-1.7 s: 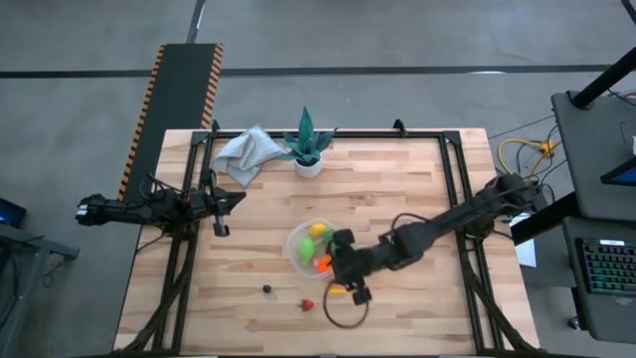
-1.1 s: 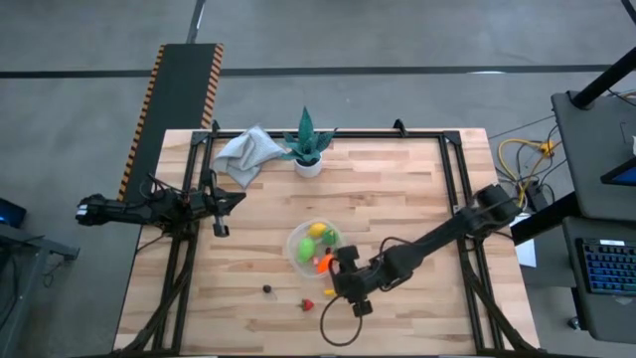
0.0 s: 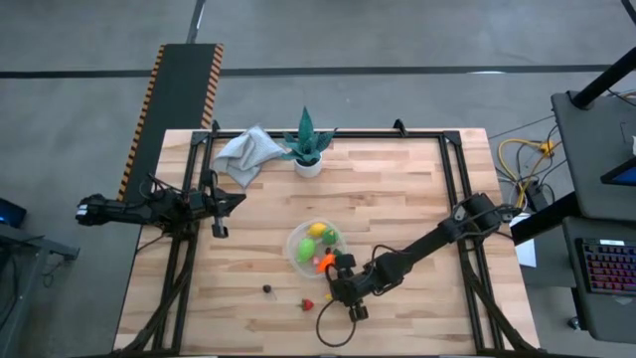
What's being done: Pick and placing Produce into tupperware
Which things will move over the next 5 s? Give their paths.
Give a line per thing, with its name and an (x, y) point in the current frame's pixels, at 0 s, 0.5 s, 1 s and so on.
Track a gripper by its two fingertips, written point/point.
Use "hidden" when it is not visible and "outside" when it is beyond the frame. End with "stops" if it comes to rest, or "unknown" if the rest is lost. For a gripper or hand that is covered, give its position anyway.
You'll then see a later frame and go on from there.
small yellow banana: (335, 293) (332, 287) (321, 267) (321, 253) stops
robot's right gripper: (336, 295)/(335, 287) (336, 290)/(336, 290) (322, 265)/(322, 265) (324, 248)/(324, 247) (323, 251)/(322, 244) (319, 270)/(317, 258) (309, 293)/(305, 282) (323, 279)/(322, 278) (368, 283)/(368, 283) (400, 231)/(400, 231) (402, 220)/(402, 220)

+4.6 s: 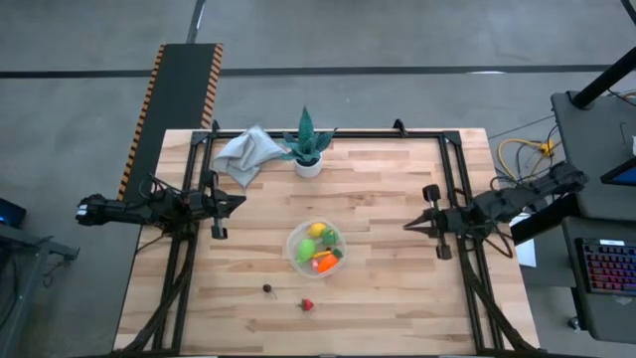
robot's left gripper: (245, 198)/(245, 198) (245, 198)/(245, 198) (245, 198)/(245, 198) (242, 201)/(242, 206) (263, 200)/(260, 220) (293, 231)/(286, 249) (295, 256)/(287, 273) (283, 280)/(275, 295) (272, 281)/(265, 296) stops
robot's right gripper: (403, 229)/(403, 229) (401, 219)/(401, 219) (396, 212)/(396, 212) (398, 207)/(398, 207) (397, 207)/(397, 207) (397, 208)/(397, 208) (396, 209)/(396, 209) (396, 200)/(396, 200) stops

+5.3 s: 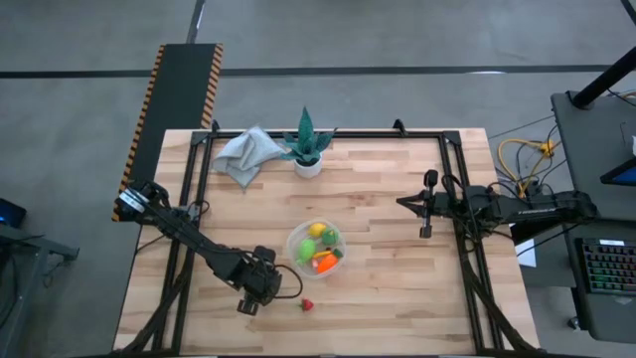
robot's left gripper: (273, 284)/(269, 295) (272, 287)/(270, 292) (279, 286)/(276, 292) (299, 258)/(297, 264) (304, 240)/(301, 246) (306, 236)/(302, 246) (308, 254)/(303, 265) (299, 290)/(294, 303) (304, 299)/(301, 311) stops

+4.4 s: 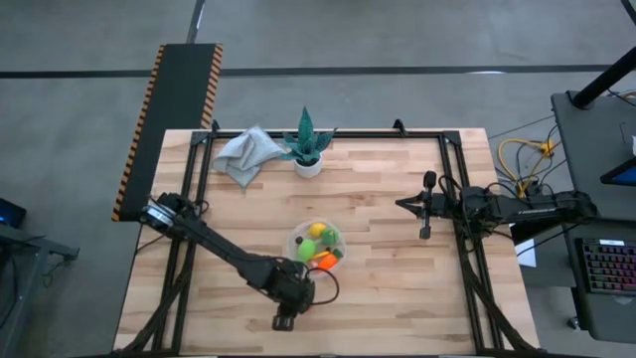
red strawberry: (306, 304) (306, 304) (306, 304) (306, 304) (306, 304) (308, 305) (315, 287) (323, 258) hidden hidden (324, 247)
robot's left gripper: (301, 300)/(299, 313) (300, 300)/(299, 312) (301, 299)/(300, 311) (300, 299)/(299, 311) (301, 301)/(301, 307) (301, 306)/(301, 306) (308, 295)/(308, 295) (320, 242)/(320, 242) (319, 244)/(319, 246) (331, 243)/(331, 245) (273, 221)/(273, 221)

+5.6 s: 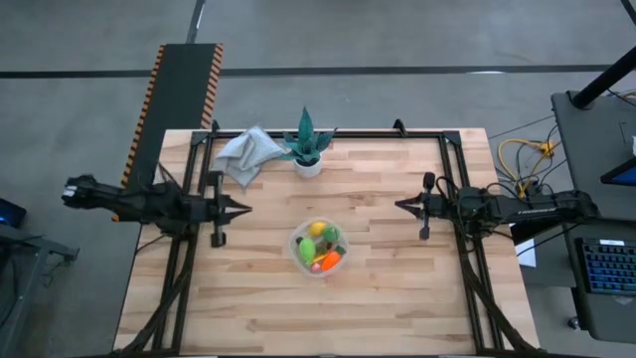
robot's left gripper: (249, 207)/(249, 207) (234, 200)/(234, 200) (247, 215)/(247, 215) (248, 213)/(248, 213) (248, 216)/(248, 216) stops
robot's right gripper: (394, 203)/(394, 203) (396, 196)/(396, 196) (396, 196)/(396, 196) (397, 213)/(397, 213) (403, 218)/(403, 218) stops

